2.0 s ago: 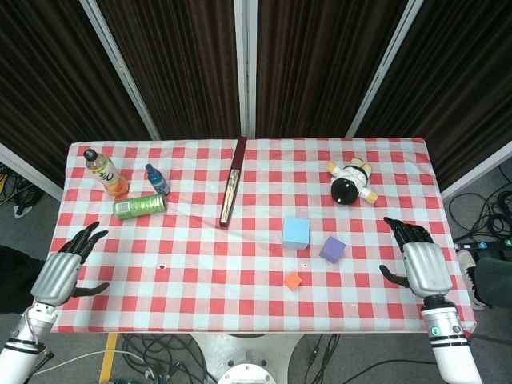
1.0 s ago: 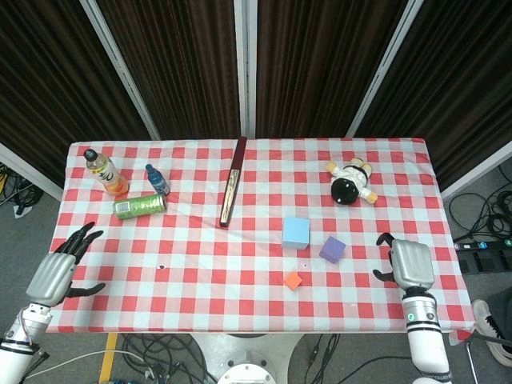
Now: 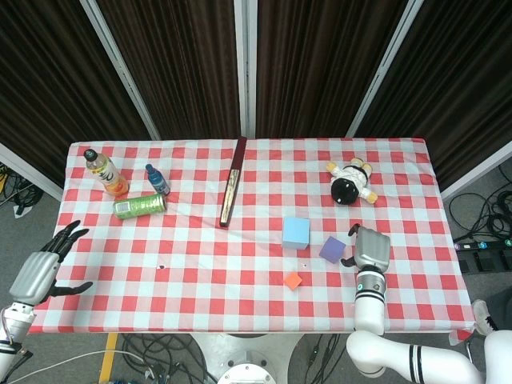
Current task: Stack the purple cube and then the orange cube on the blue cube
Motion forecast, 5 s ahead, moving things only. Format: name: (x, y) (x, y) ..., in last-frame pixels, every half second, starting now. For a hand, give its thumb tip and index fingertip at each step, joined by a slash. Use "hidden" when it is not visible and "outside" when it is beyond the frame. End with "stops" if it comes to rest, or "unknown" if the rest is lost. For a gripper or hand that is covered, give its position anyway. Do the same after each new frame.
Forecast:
purple cube: (333, 250) (333, 250) (333, 250) (332, 250) (336, 247) (344, 232) (322, 217) (302, 224) (299, 226) stops
right robot hand: (342, 259)/(349, 235) (333, 261)/(341, 236) (330, 259)/(338, 236) (328, 259)/(335, 238) (334, 257)/(339, 236) (343, 244)/(345, 220) (323, 229)/(320, 206) (302, 236)/(298, 214) (298, 237)/(295, 216) stops

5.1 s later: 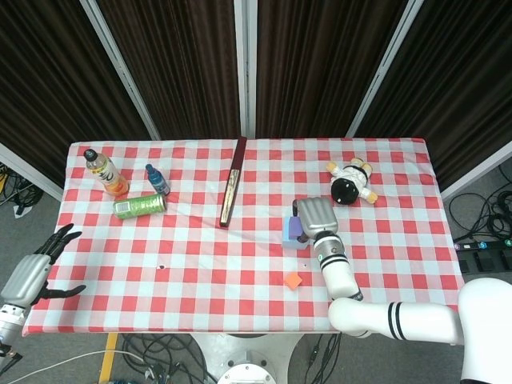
orange cube: (293, 281) (293, 281) (293, 281) (293, 281) (293, 281) (293, 281) (293, 281) (294, 282) (290, 278) (282, 256) (294, 234)
left robot hand: (86, 286)/(82, 232) (87, 286)/(83, 232) (89, 286)/(86, 232) (88, 284)/(85, 231) (83, 281)/(80, 228) (78, 278)/(74, 226) (74, 277)/(70, 226) (73, 277)/(67, 226) (73, 278)/(68, 227) (77, 278)/(73, 226) (80, 278)/(76, 227)
right robot hand: (298, 238)/(295, 217) (298, 237)/(294, 212) (300, 250)/(291, 222) (304, 273)/(285, 246) (305, 285)/(281, 260) (303, 290)/(279, 267) (302, 290)/(280, 269) (301, 289)/(286, 274) (298, 285)/(282, 269) (290, 265)/(276, 246) (299, 243)/(293, 224)

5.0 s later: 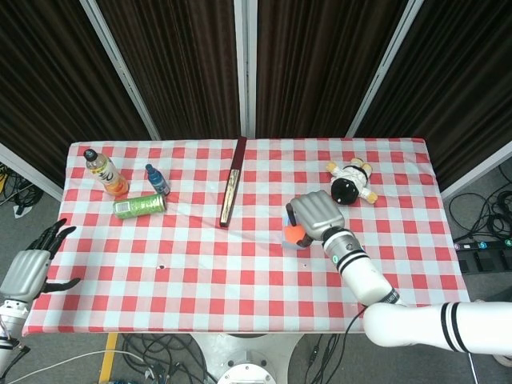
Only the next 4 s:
orange cube: (294, 234) (302, 222) stops
right robot hand: (299, 243)/(293, 224) (307, 230)/(303, 213) (303, 229)/(302, 211) (306, 231)/(306, 213) (307, 232)/(305, 215) (305, 233)/(303, 215) (304, 233)/(302, 213) (302, 232)/(300, 208) (318, 229)/(312, 198)

